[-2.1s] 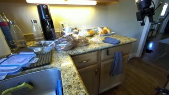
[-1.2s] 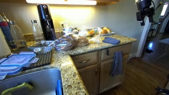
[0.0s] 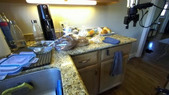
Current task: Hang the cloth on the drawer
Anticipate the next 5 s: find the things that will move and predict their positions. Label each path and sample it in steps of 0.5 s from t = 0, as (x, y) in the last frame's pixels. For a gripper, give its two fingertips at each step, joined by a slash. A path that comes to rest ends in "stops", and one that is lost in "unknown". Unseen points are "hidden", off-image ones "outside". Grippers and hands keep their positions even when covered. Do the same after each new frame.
gripper: (134, 27)/(127, 29) (129, 29)/(123, 30) (128, 29)/(121, 30) (122, 32)/(117, 33) (119, 33)/(115, 34) (118, 33)/(113, 34) (115, 36)/(111, 38) (112, 38)/(110, 39) (111, 38)/(110, 39) (110, 38)/(110, 38) (109, 36)/(109, 37)

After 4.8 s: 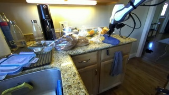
blue oven mitt: (111, 40) (111, 42) (111, 43) (111, 44) (113, 47) (115, 51) (117, 54) (117, 55) (121, 60) (121, 61) (119, 62)
gripper: (109, 37)/(109, 37) (110, 37)/(110, 37) (111, 37)/(111, 37) (110, 38)/(109, 38) (111, 40)/(110, 40) (115, 44)/(114, 44) (115, 46)/(115, 46) (115, 47)/(115, 47) (119, 52)/(119, 53) (120, 54)/(119, 54) (117, 54)/(116, 55)

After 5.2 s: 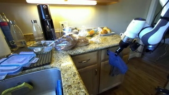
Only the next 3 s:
blue oven mitt: (118, 63) (117, 63) (117, 64) (117, 64) (114, 65) (106, 66) (106, 67)
gripper: (116, 55)/(116, 56) (116, 60)/(115, 60) (115, 59)/(115, 60) (116, 58)/(116, 58) (116, 58)/(116, 59) (117, 58)/(114, 59) (116, 55)/(112, 57)

